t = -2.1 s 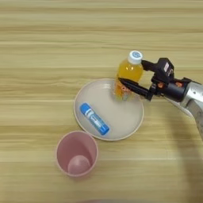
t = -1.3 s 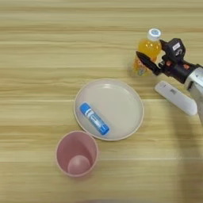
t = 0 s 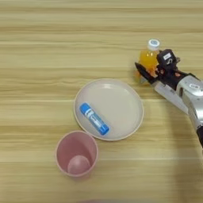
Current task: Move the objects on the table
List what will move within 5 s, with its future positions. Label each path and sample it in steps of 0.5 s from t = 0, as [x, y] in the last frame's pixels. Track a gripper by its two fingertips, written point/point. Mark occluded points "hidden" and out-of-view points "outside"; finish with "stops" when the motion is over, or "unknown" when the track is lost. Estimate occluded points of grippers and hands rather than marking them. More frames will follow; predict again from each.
blue glue stick: [95, 119] [95, 119] [95, 119] [95, 119] [95, 119] [95, 119] [95, 119] [95, 117] [96, 115] [98, 112] [100, 111]
round beige plate: [109, 109] [109, 109] [109, 109] [109, 109] [109, 109] [109, 109] [109, 109] [109, 108] [110, 107] [111, 106] [113, 105]
black robot gripper: [135, 62]/[156, 48] [133, 64]/[158, 48] [136, 59]/[160, 46] [125, 58]/[148, 39] [113, 56]/[137, 31] [101, 61]/[123, 32] [86, 96]/[103, 66] [89, 106]/[103, 80] [93, 117]/[103, 94] [95, 121]/[103, 104] [97, 118]/[102, 106]

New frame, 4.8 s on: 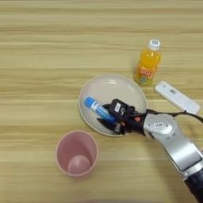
blue glue stick: [100, 110] [100, 111] [103, 88] [124, 82] [145, 76] [162, 74] [162, 88] [162, 99] [163, 103] [164, 104] [164, 105]
black robot gripper: [97, 119]/[102, 106] [98, 117]/[102, 107] [101, 94]/[105, 85] [121, 88]/[126, 79] [141, 83]/[147, 73] [157, 81]/[164, 72] [158, 94]/[164, 85] [158, 105]/[164, 96] [159, 109]/[165, 100] [160, 110]/[166, 101] [156, 103]/[165, 88]

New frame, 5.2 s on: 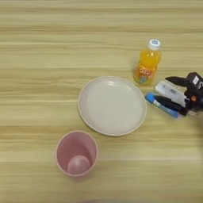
round beige plate: [112, 106] [112, 106] [112, 106] [112, 106] [112, 109] [112, 113] [111, 117] [111, 121] [110, 125] stops
black robot gripper: [154, 97]/[165, 79] [127, 107]/[139, 80] [107, 112]/[121, 88] [102, 122]/[116, 98] [98, 127]/[111, 102] [94, 133]/[105, 105] [94, 124]/[107, 97] [95, 116]/[108, 89] [95, 108]/[109, 80] [116, 69]/[136, 51] [137, 34]/[164, 24]

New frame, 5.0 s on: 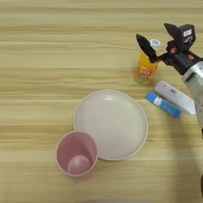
orange juice bottle: [148, 63] [148, 63] [148, 62] [145, 62] [124, 70] [110, 85] [106, 106] [103, 114] stops
black robot gripper: [137, 34]/[164, 24] [134, 54]/[159, 45] [138, 57]/[159, 49] [134, 58]/[153, 49] [114, 70]/[130, 54] [99, 88]/[114, 67] [95, 110]/[106, 86] [92, 119]/[103, 92] [90, 122]/[103, 89] [89, 114]/[102, 80] [116, 85]/[132, 57]

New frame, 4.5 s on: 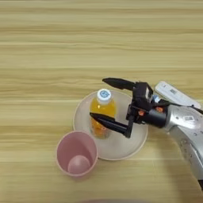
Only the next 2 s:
black robot gripper: [89, 114]/[102, 80] [116, 85]/[132, 57] [142, 56]/[162, 35] [158, 61]/[179, 43] [163, 78]/[183, 61]

